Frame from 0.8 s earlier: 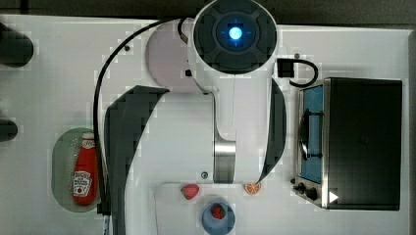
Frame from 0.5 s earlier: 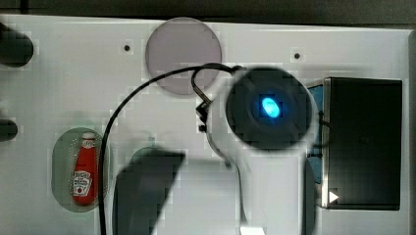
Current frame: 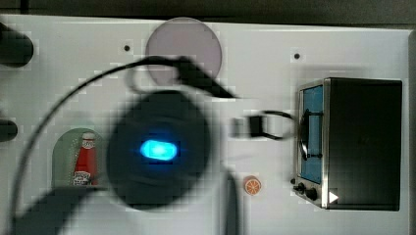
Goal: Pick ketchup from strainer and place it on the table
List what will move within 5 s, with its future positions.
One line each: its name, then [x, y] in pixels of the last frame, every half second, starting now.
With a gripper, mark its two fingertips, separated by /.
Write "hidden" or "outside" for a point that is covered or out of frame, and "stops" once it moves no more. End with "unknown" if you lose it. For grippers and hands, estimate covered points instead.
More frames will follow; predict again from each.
red ketchup bottle: [85, 172] [85, 172] [85, 172] [85, 172] [85, 172] [85, 173] [84, 175] [75, 176] [57, 171] [79, 144] hidden
green oval strainer: [81, 169] [81, 169] [81, 169] [81, 169] [81, 169] [81, 170] [81, 174] [82, 179] stops
gripper: [205, 141]/[166, 112] [90, 145]/[48, 137] [45, 175]/[6, 177] [79, 170]/[47, 170] [99, 169]/[71, 168] [95, 164]/[68, 163] [95, 168]/[76, 166] [68, 177]/[46, 172] [38, 179]/[11, 176] [83, 139]/[58, 131] [170, 109]/[149, 94]

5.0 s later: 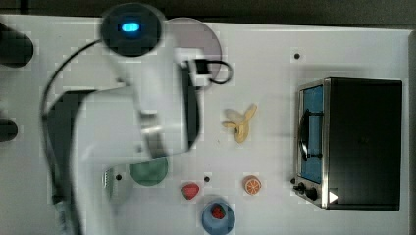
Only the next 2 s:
gripper: [176, 109]/[155, 93] [231, 121]/[211, 105] [238, 128]/[221, 114] [233, 137]/[214, 123] [236, 134]/[212, 117]

